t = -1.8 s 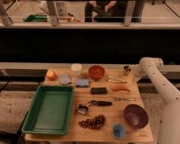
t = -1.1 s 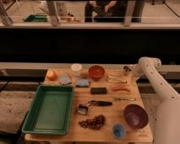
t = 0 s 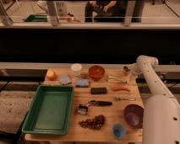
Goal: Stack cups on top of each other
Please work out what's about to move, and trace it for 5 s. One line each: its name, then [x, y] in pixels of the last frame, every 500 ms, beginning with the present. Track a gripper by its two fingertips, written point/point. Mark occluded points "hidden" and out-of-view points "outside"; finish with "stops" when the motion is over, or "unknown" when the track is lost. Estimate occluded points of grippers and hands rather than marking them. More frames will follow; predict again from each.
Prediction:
shiny metal cup: [127, 71] [127, 71] [126, 71] [128, 69] [132, 67] [136, 71] [141, 75] [142, 76] [142, 76] stops
robot's right gripper: [129, 81]/[125, 67] [129, 79]/[126, 69] [127, 78]/[125, 71] [128, 73]/[127, 72] [135, 69]/[135, 68] [145, 74]/[144, 73] [146, 80]/[145, 79] [147, 83]/[144, 79] [146, 82]/[145, 80] [145, 80]/[143, 78] [147, 82]/[145, 80]

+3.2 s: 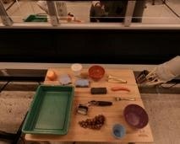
shiny metal cup: [143, 77] [142, 76] [142, 76] [142, 75] [141, 75] [141, 74] [141, 74] [141, 73] [140, 73] stops
robot's right gripper: [147, 83]/[145, 81] [144, 80]/[143, 78] [147, 84]/[146, 82] [145, 79]/[144, 78] [146, 81]/[145, 80] [148, 81]/[146, 79] [147, 79]/[145, 78] [146, 80]/[144, 78] [145, 79]/[143, 77] stops

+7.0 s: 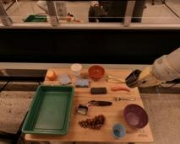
shiny metal cup: [133, 79] [131, 92] [129, 105] [128, 105] [129, 103] [128, 99] [117, 109] [117, 116] [117, 123] [117, 122] [117, 120]
robot's right gripper: [141, 85]/[138, 84] [138, 96]/[136, 95] [136, 108]/[134, 108] [135, 107]/[132, 107] [136, 105]/[133, 105] [136, 102]/[133, 102] [126, 110]/[123, 111] [117, 121]/[114, 122] [123, 123]/[121, 124] [124, 124]/[122, 125] [124, 124]/[122, 125]

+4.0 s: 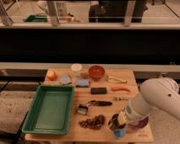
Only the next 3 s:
shiny metal cup: [117, 123] [117, 122] [117, 120] [118, 119] [118, 118] [116, 116] [115, 117]
robot's right gripper: [123, 123]/[121, 124] [124, 124]/[122, 125] [124, 124]/[122, 125] [124, 124]/[122, 125] [123, 119]/[119, 120] [123, 118]/[120, 118] [120, 117]/[117, 118]

